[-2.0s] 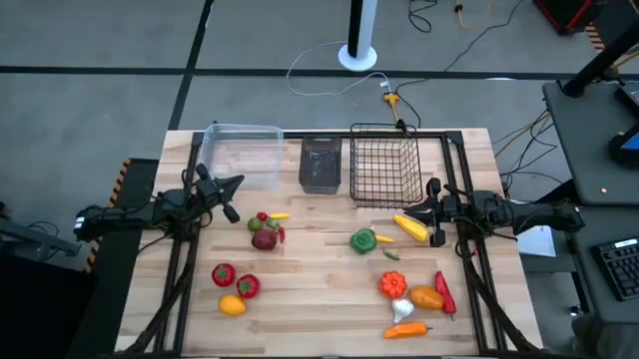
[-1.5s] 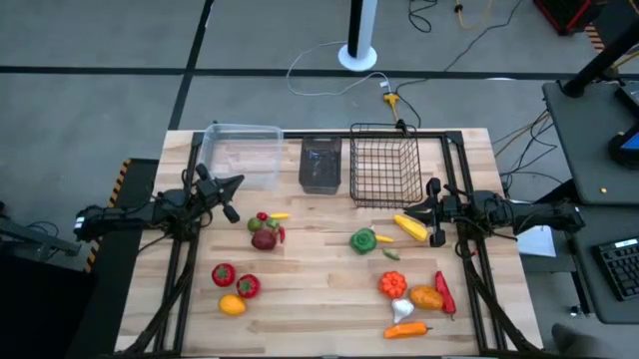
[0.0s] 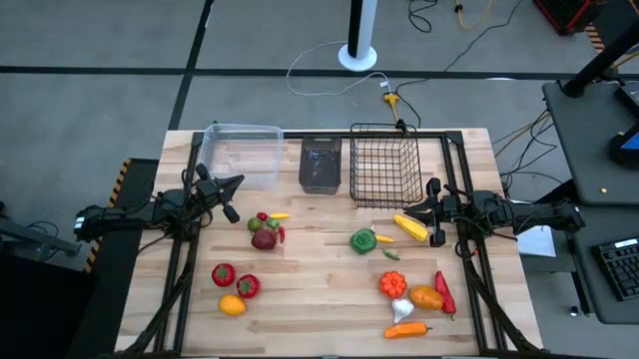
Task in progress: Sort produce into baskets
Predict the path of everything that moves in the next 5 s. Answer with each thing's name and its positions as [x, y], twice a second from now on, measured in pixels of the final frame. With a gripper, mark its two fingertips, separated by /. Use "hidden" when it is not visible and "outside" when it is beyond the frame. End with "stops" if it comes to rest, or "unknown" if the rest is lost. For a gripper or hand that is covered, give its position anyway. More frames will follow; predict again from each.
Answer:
robot's left gripper: [244, 177]/[244, 177] [244, 177]/[244, 177] [241, 172]/[241, 172] [251, 192]/[251, 192] [258, 202]/[258, 202] [263, 232]/[263, 232] [263, 236]/[263, 236] [262, 249]/[262, 249] [262, 252]/[262, 257] [262, 243]/[263, 252] [260, 236]/[259, 255]
robot's right gripper: [401, 215]/[401, 214] [401, 215]/[401, 214] [401, 213]/[401, 212] [405, 206]/[404, 206] [399, 200]/[399, 199] [389, 200]/[389, 199] stops

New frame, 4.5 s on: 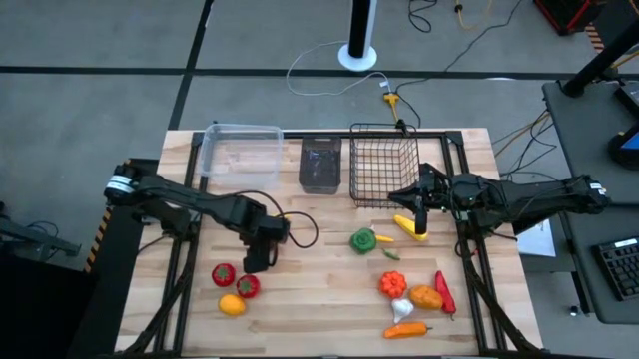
robot's left gripper: [262, 243]/[263, 252] [260, 236]/[259, 255] [266, 230]/[264, 250] [269, 229]/[267, 248] [268, 230]/[266, 249] [266, 231]/[265, 250] [267, 232]/[266, 250] [268, 232]/[267, 251] [268, 234]/[267, 251] [273, 241]/[271, 258] [285, 237]/[283, 254]
robot's right gripper: [387, 197]/[387, 196] [388, 196]/[388, 195] [386, 201]/[386, 197] [383, 211]/[383, 198] stops

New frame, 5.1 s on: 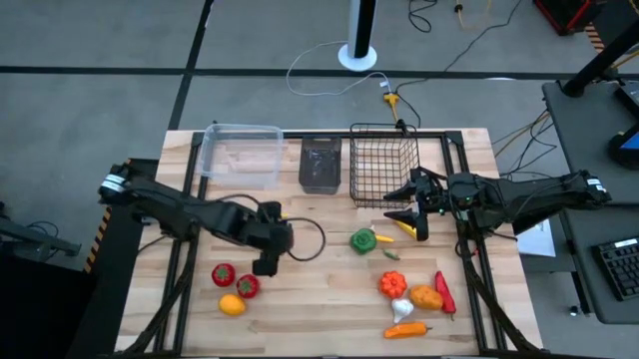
dark red onion: hidden [266, 190] [251, 151] hidden hidden [242, 152] [244, 153] [249, 154] [254, 156] stops
robot's left gripper: [285, 232]/[284, 250] [265, 175]/[270, 193] [247, 141]/[252, 157] [248, 141]/[248, 157] [243, 140]/[246, 154] [243, 144]/[250, 156] [246, 147]/[251, 159] [253, 148]/[254, 161] [260, 149]/[260, 162] stops

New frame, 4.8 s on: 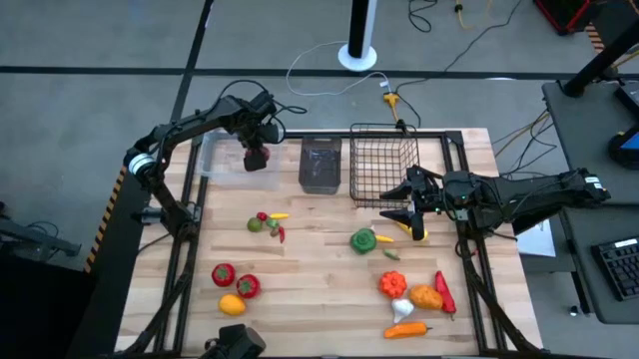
dark red onion: [258, 156] [253, 163] [249, 171] [247, 176] stops
robot's left gripper: [261, 147]/[262, 161] [261, 146]/[263, 161] [256, 141]/[263, 156] [274, 173]/[281, 190] [273, 202]/[282, 220] [269, 214]/[279, 231] [278, 224]/[287, 242] [283, 222]/[292, 241] [279, 228]/[287, 247] [278, 227]/[287, 245] [277, 224]/[287, 242]
robot's right gripper: [379, 213]/[378, 198] [379, 213]/[378, 198] [379, 212]/[378, 198] [374, 215]/[374, 200] [369, 216]/[369, 201] [363, 235]/[364, 220] [368, 262]/[369, 246] [370, 266]/[372, 249] [367, 256]/[371, 240] [363, 253]/[368, 236] [361, 246]/[366, 232]

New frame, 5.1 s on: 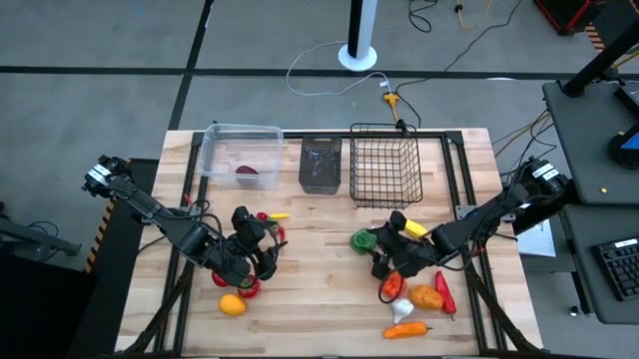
green bell pepper: [362, 240] [362, 240] [362, 240] [361, 240] [360, 240] [356, 233] [357, 208] [368, 168] [377, 160] stops
robot's right gripper: [360, 246]/[365, 232] [362, 244]/[367, 230] [358, 245]/[363, 231] [357, 244]/[361, 235] [358, 241]/[358, 240] [358, 240]/[358, 240] [355, 202]/[355, 201] [367, 159]/[368, 159] [375, 154]/[376, 154] stops

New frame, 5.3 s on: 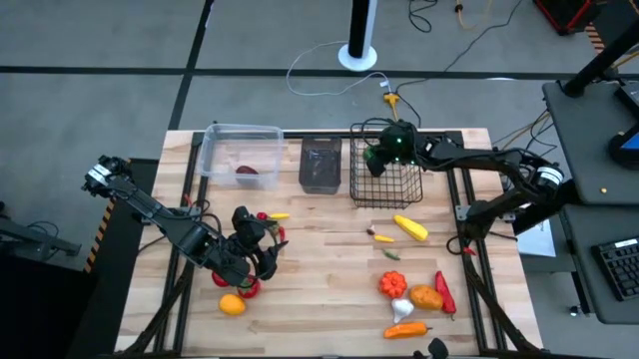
robot's left gripper: [278, 224]/[288, 241] [278, 224]/[288, 241] [278, 224]/[288, 241] [278, 224]/[288, 241] [278, 224]/[288, 241] [278, 225]/[288, 242] [282, 227]/[294, 239] [287, 231]/[301, 240] [276, 237]/[291, 243] stops
robot's right gripper: [371, 149]/[372, 148] [369, 149]/[369, 148] [368, 151]/[368, 150] [367, 151]/[368, 150] [366, 149]/[371, 145] [374, 152]/[378, 148] [371, 172]/[374, 167] [370, 176]/[373, 170] stops

